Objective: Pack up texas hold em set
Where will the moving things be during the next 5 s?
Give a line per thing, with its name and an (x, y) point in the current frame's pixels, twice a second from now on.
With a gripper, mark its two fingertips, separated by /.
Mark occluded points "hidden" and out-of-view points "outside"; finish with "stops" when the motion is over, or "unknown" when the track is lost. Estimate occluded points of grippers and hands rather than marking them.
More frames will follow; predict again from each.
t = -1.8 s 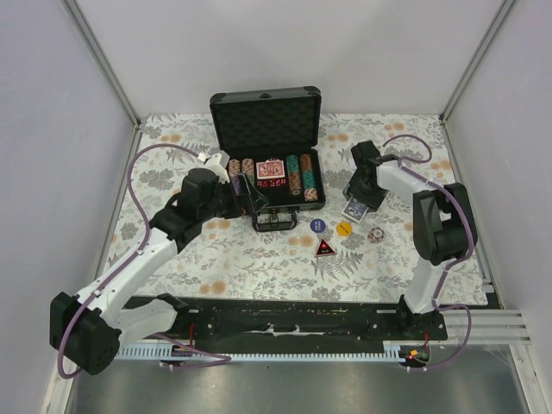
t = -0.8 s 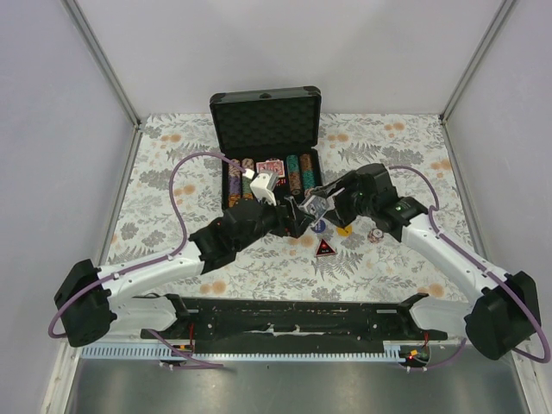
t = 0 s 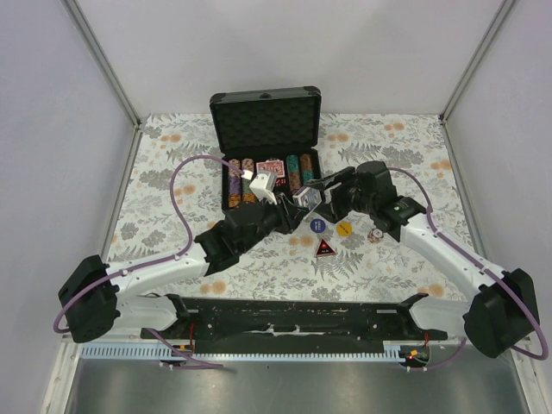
blue card deck: (307, 199) (304, 200) (279, 183) (270, 185) (274, 189) (276, 191) (275, 193) stops
robot's left gripper: (303, 207)/(307, 208) (299, 208)/(300, 208) (270, 183)/(271, 183) (267, 187)/(267, 186) (272, 193)/(273, 192) (274, 193)/(274, 193) (265, 200)/(278, 194) (257, 201)/(274, 195) (253, 194)/(264, 191) (261, 200)/(262, 200) (257, 192)/(261, 191)
robot's right gripper: (306, 187)/(311, 207) (306, 188)/(313, 212) (328, 192)/(340, 213) (342, 196)/(359, 214) (344, 197)/(361, 213) (344, 199)/(361, 214) (338, 207)/(352, 218) (335, 205)/(349, 216) (333, 206)/(347, 217) (334, 208)/(346, 217) (341, 209)/(353, 218)

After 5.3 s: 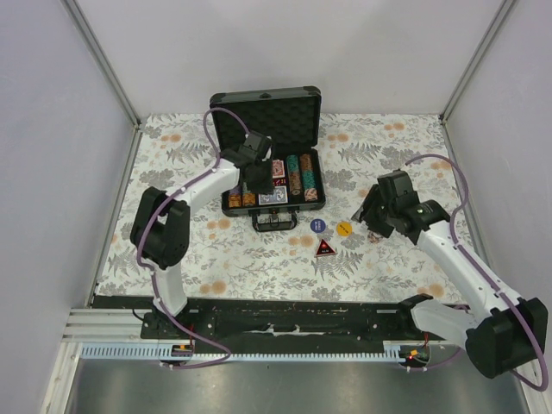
triangular all-in marker: (325, 249) (325, 249) (325, 249) (325, 249) (325, 249) (325, 249) (325, 249) (324, 248) (312, 228) (280, 188) (274, 190)
robot's left gripper: (268, 192)/(271, 192) (263, 199)/(266, 199) (263, 176)/(270, 175) (254, 185)/(270, 183) (231, 191)/(254, 189) (231, 198)/(253, 195) (231, 200)/(253, 197) (228, 199)/(250, 196) (225, 198)/(248, 195) (218, 197)/(241, 193) (218, 197)/(241, 193)
robot's right gripper: (354, 217)/(368, 226) (366, 228)/(382, 238) (366, 230)/(389, 242) (333, 239)/(361, 243) (312, 234)/(340, 238) (314, 236)/(340, 245) (316, 243)/(340, 253) (318, 245)/(337, 252) (307, 225)/(325, 230) (273, 181)/(292, 182) (265, 186)/(283, 185)

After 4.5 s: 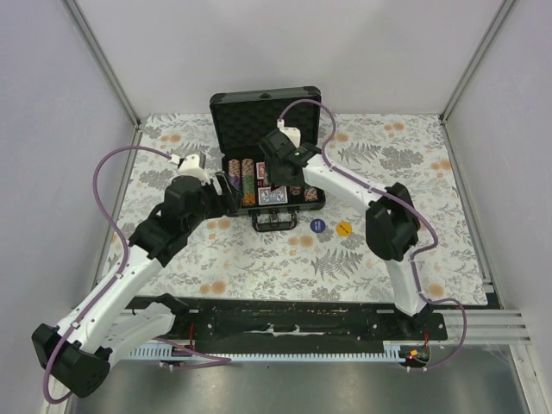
yellow blind button: (344, 229) (344, 229) (344, 229) (344, 229) (344, 229) (344, 229) (344, 229) (345, 229) (345, 229) (345, 229) (337, 217)
robot's right gripper: (272, 181)/(290, 182) (265, 186)/(282, 186) (266, 193)/(283, 192) (271, 184)/(293, 183) (322, 211)/(348, 212) (330, 222)/(356, 223) (333, 227)/(356, 228) (335, 226)/(354, 228) stops

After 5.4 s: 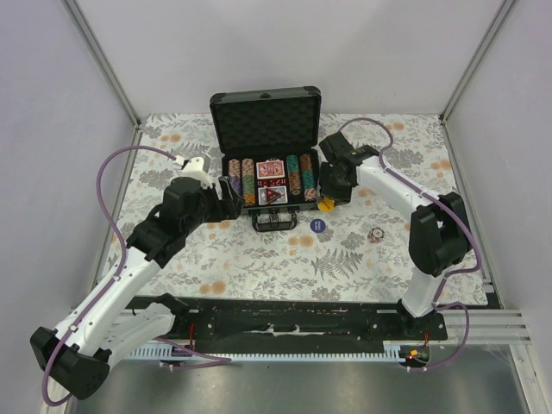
yellow blind button: (326, 204) (292, 186) (275, 172) (273, 166) hidden hidden (272, 164) stops
robot's right gripper: (320, 202)/(334, 204) (280, 182)/(293, 183) (269, 165)/(282, 166) (268, 165)/(281, 165) (265, 162)/(280, 161) (268, 165)/(288, 163) (293, 185)/(315, 184) (309, 217)/(332, 215) (307, 222)/(327, 219) stops

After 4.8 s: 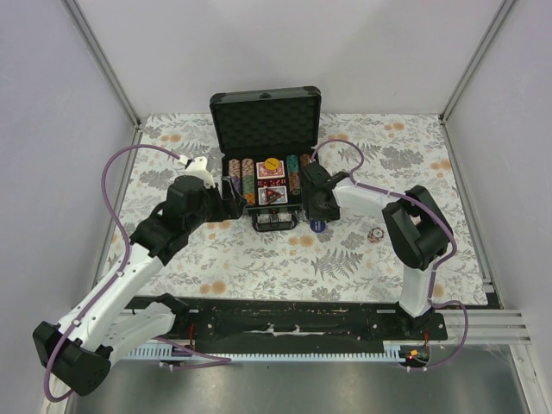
blue blind button: (317, 226) (318, 226) (317, 225) (316, 222) (308, 214) (282, 191) (274, 196) stops
robot's right gripper: (309, 222)/(326, 221) (309, 224)/(327, 223) (311, 225)/(325, 224) (314, 229)/(327, 228) (302, 211)/(316, 211) (274, 188)/(287, 187) (265, 193)/(277, 191) (262, 189)/(280, 186) (310, 180)/(326, 178) (332, 193)/(346, 193) (330, 191)/(341, 194)

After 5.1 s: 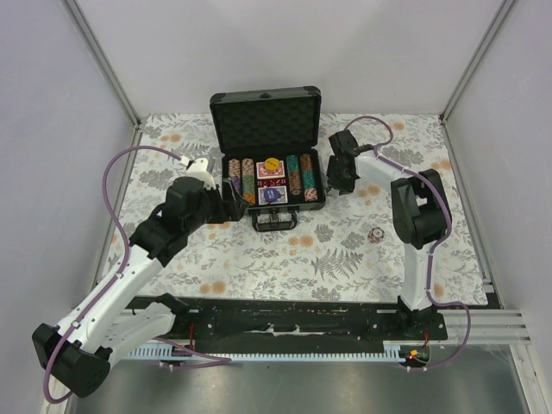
clear dealer button: (338, 188) (339, 188) (342, 186) (341, 186) (341, 186) (346, 187) (347, 187) (348, 187) (350, 186) (341, 181) (286, 178)
robot's right gripper: (329, 190)/(340, 193) (336, 189)/(338, 189) (345, 186)/(345, 186) (334, 187)/(353, 187) (335, 189)/(344, 189) (349, 190)/(349, 190) (340, 185)/(360, 184) (340, 195)/(357, 190) (348, 193)/(349, 192) (337, 181)/(338, 181) (280, 177)/(281, 177)

